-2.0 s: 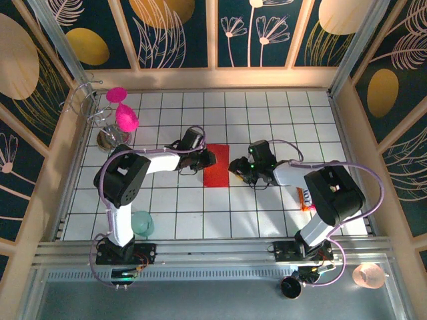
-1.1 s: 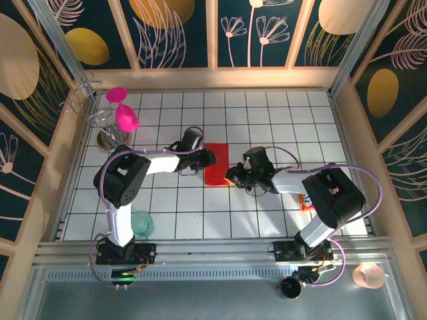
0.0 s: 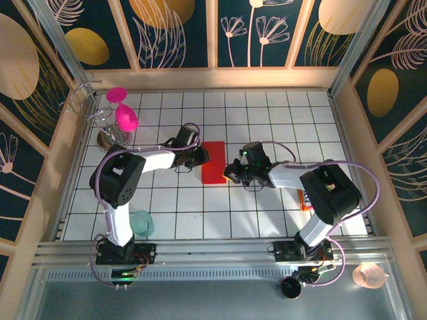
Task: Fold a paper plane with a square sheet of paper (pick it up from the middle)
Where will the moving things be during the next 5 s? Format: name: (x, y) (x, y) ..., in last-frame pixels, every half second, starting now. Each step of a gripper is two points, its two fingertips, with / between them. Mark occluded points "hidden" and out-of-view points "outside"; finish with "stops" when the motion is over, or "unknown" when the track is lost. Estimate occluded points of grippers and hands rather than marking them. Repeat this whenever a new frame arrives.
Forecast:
robot's left gripper: (205, 159)/(208, 159) (205, 161)/(207, 160) (204, 147)/(206, 146) (203, 150)/(205, 149) (200, 156)/(201, 156) (200, 159)/(200, 159) (200, 159)/(201, 159) (201, 152)/(201, 152) (200, 155)/(200, 155) stops
robot's right gripper: (223, 175)/(223, 175) (216, 169)/(216, 169) (216, 169)/(216, 169) (222, 175)/(222, 175) (222, 176)/(222, 176) (209, 169)/(209, 169) (206, 164)/(206, 164) stops

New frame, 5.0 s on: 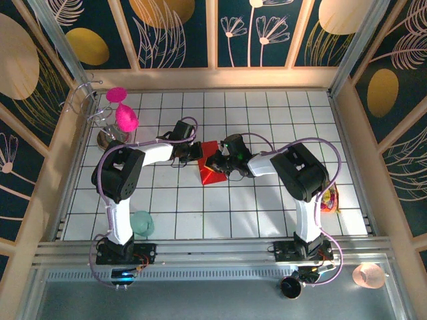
robot's left gripper: (200, 155)/(200, 155) (200, 155)/(200, 155) (200, 155)/(200, 155) (200, 155)/(200, 155) (200, 155)/(200, 155) (200, 155)/(200, 155) (199, 153)/(200, 153) (190, 143)/(191, 142) (182, 145)/(184, 144) (194, 154)/(195, 154) (200, 164)/(200, 164)

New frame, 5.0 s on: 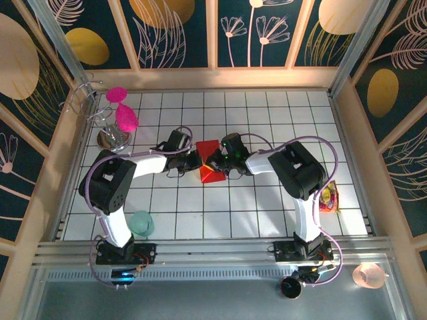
robot's left gripper: (200, 164)/(200, 164) (201, 160)/(201, 160) (200, 162)/(200, 162) (200, 162)/(200, 162) (200, 162)/(200, 162) (204, 167)/(204, 167) (206, 176)/(206, 176) (206, 176)/(206, 176) (204, 178)/(204, 178) (198, 178)/(198, 178) (207, 175)/(207, 175)

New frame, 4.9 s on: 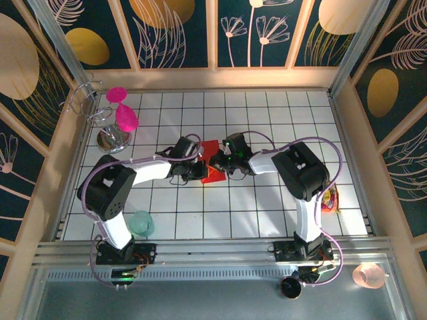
robot's left gripper: (206, 175)/(206, 175) (207, 177)/(207, 177) (199, 186)/(199, 186) (205, 173)/(205, 173) (203, 176)/(203, 176) (203, 176)/(203, 176) (203, 177)/(203, 177) (202, 178)/(202, 178) (203, 179)/(203, 179) (206, 175)/(206, 175) (211, 172)/(211, 172)
robot's right gripper: (209, 164)/(209, 164) (210, 165)/(210, 165) (210, 165)/(210, 165) (209, 165)/(209, 165) (209, 163)/(209, 163) (206, 167)/(206, 167) (207, 169)/(207, 169) (223, 151)/(223, 151) (215, 154)/(215, 154) (213, 162)/(213, 162) (213, 162)/(213, 162)

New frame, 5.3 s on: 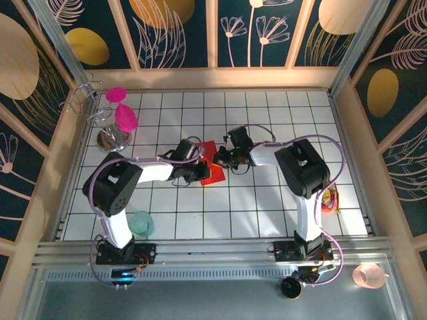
red folded paper: (208, 163) (208, 163) (208, 163) (208, 163) (208, 162) (208, 162) (208, 161) (217, 137) (213, 131) stops
robot's left gripper: (209, 176)/(209, 176) (206, 168)/(207, 168) (201, 162)/(205, 161) (196, 166)/(201, 164) (196, 167)/(198, 166) (196, 167)/(197, 166) (195, 166)/(196, 165) (191, 150)/(199, 143) (203, 145)/(207, 138) (206, 143)/(208, 139) (207, 141)/(208, 140)
robot's right gripper: (213, 162)/(213, 162) (212, 162)/(212, 162) (216, 154)/(220, 158) (210, 162)/(216, 166) (211, 162)/(216, 166) (207, 161)/(210, 163) (206, 165)/(207, 166) (217, 138)/(217, 138) (215, 133)/(215, 133) (214, 133)/(214, 134) (214, 135)/(215, 136)

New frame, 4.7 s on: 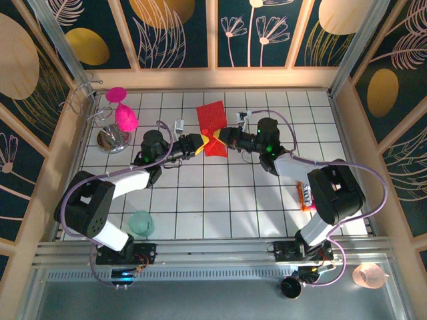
red folded paper: (213, 129) (212, 131) (211, 136) (208, 145) (212, 149) (213, 149) (213, 150) (215, 153) (218, 155) stops
robot's left gripper: (207, 142)/(208, 139) (207, 141)/(208, 141) (188, 134)/(189, 134) (199, 147)/(200, 147) (219, 157)/(228, 158) (181, 146)/(202, 140) (172, 152)/(192, 146) (175, 153)/(195, 147) (189, 164)/(203, 156) (201, 172)/(209, 167) (207, 173)/(212, 169)
robot's right gripper: (214, 134)/(214, 134) (218, 134)/(220, 137) (244, 129)/(251, 134) (262, 133)/(270, 140) (271, 138)/(278, 145) (226, 149)/(233, 152) (207, 152)/(213, 155) (215, 163)/(222, 163) (224, 151)/(230, 153) (224, 159)/(229, 162) (224, 160)/(229, 163)

